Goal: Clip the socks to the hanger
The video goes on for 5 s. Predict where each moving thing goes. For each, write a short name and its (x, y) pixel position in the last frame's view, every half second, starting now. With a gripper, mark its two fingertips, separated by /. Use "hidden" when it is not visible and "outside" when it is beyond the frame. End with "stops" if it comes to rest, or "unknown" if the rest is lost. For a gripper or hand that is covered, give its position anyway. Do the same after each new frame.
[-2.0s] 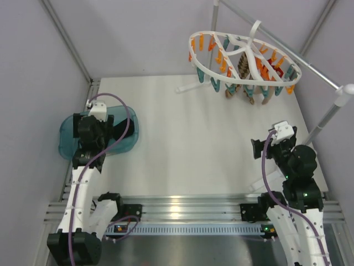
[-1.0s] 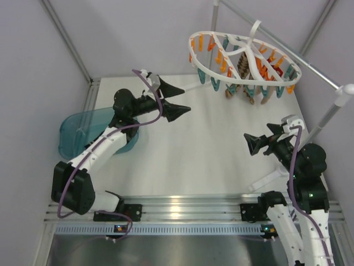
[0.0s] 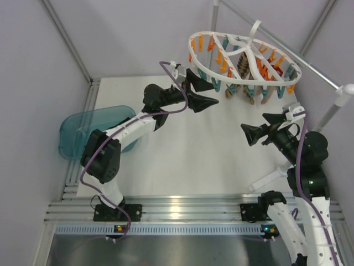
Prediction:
robot's left gripper: (216, 86)/(218, 100) (220, 85)/(221, 97) (221, 88)/(222, 93) (221, 90)/(222, 93) (223, 95)/(225, 98) (222, 99)/(224, 102) (222, 101)/(224, 104) (222, 101)/(224, 103) (222, 102)/(224, 104) (190, 96)/(198, 105) (110, 110)/(121, 111)
robot's right gripper: (242, 123)/(263, 113) (241, 120)/(260, 110) (242, 114)/(261, 106) (244, 103)/(261, 102) (236, 99)/(251, 100) (225, 97)/(239, 95) (221, 96)/(233, 95) (220, 94)/(230, 94) (224, 94)/(226, 94) (223, 91)/(225, 91) (222, 95)/(224, 95)

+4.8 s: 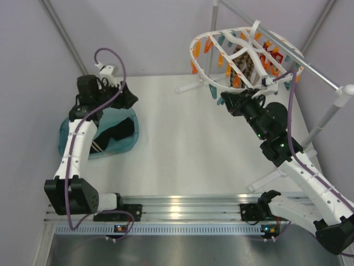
black sock with striped cuff: (113, 134) (113, 134) (115, 134) (116, 133) (114, 134) (109, 136) (104, 137) (104, 138) (105, 139) (107, 139) (109, 138)
black sock with striped cuff: (113, 135) (113, 135) (114, 135) (116, 135) (113, 136) (108, 137) (103, 139) (104, 140) (105, 140) (106, 140) (108, 140)
robot's left gripper: (127, 97)/(138, 98) (116, 124)/(126, 127) (120, 126)/(129, 128) (128, 128)/(128, 128) (122, 95)/(122, 95) (102, 113)/(102, 113) (82, 125)/(88, 124) (96, 126)/(107, 129) (115, 130)/(121, 136) (120, 130)/(123, 133) (120, 127)/(125, 131)

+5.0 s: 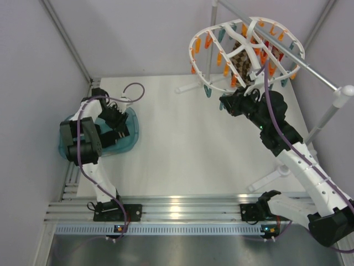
black sock with striped cuff: (109, 138) (106, 135) (103, 132) (106, 136) (109, 140) (109, 140) (109, 138) (106, 130) (121, 101) (169, 113) (197, 124)
black sock with striped cuff: (108, 140) (104, 137) (101, 135) (105, 138) (108, 141) stops
robot's left gripper: (120, 127)/(125, 131) (124, 128)/(124, 128) (110, 119)/(110, 119) (120, 129)/(121, 129) (118, 121)/(124, 121) (124, 129)/(130, 131) (128, 129)/(128, 129) (113, 118)/(113, 118) (113, 76)/(113, 76) (174, 92)/(174, 92) (208, 104)/(208, 104)

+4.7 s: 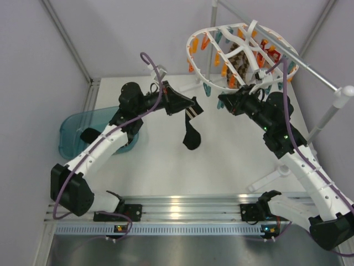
black sock with striped cuff: (192, 125) (200, 123) (207, 120) (206, 115) (206, 116) (207, 114) (211, 113) (226, 115) (237, 112) (234, 111) (235, 109)
robot's left gripper: (194, 101)/(194, 101) (211, 101)/(211, 101) (212, 99)/(212, 99) (211, 98)/(211, 98) (211, 97)/(211, 97) (212, 94)/(212, 94) (214, 94)/(215, 94) (206, 101)/(210, 105) (206, 91)/(213, 100) (216, 83)/(222, 93) (223, 89)/(224, 90)
robot's right gripper: (221, 95)/(222, 95) (221, 93)/(223, 93) (218, 92)/(220, 93) (219, 92)/(221, 92) (219, 91)/(220, 91) (218, 91)/(220, 91) (215, 92)/(219, 93) (226, 92)/(232, 93) (234, 94)/(243, 95) (239, 94)/(248, 96) (240, 94)/(250, 95)

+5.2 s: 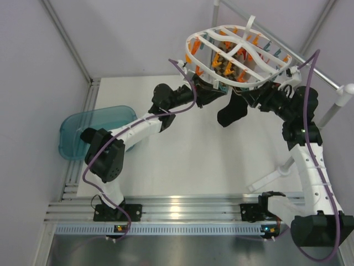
black sock with striped cuff: (235, 109) (235, 109) (235, 107) (238, 121) (240, 115) (243, 115) (244, 114) (244, 112) (244, 113) (245, 115) (246, 115)
robot's left gripper: (224, 90)/(225, 91) (227, 92)/(227, 93) (226, 91)/(227, 92) (227, 94)/(228, 95) (228, 95)/(229, 96) (227, 94)/(229, 97) (213, 102)/(219, 108) (220, 92)/(226, 102) (228, 92)/(232, 98) (229, 91)/(230, 93) (231, 90)/(232, 93)
robot's right gripper: (243, 93)/(253, 94) (252, 94)/(256, 93) (235, 93)/(239, 92) (237, 91)/(241, 90) (228, 90)/(233, 89) (232, 89)/(233, 89) (234, 88)/(234, 88) (233, 90)/(233, 90) (231, 91)/(232, 91) (232, 89)/(239, 87) (226, 91)/(235, 87)

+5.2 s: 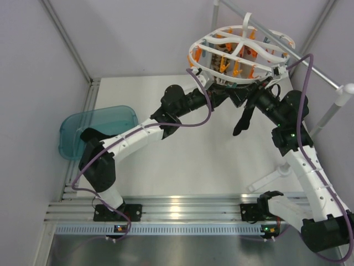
black sock with striped cuff: (108, 141) (108, 141) (108, 141) (108, 141) (108, 141) (109, 141) (110, 140) (111, 140) (111, 139) (105, 134) (124, 121)
robot's left gripper: (232, 89)/(233, 92) (232, 89)/(235, 93) (212, 98)/(219, 108) (123, 110)/(132, 111) (119, 134)/(126, 141) (123, 132)/(127, 140) (125, 134)/(125, 134) (123, 133)/(126, 142) (130, 136)/(130, 140) (126, 135)/(126, 135) (129, 101)/(129, 102)
robot's right gripper: (226, 88)/(235, 85) (230, 84)/(232, 84) (232, 83)/(232, 83) (232, 86)/(232, 86) (233, 88)/(233, 88) stops

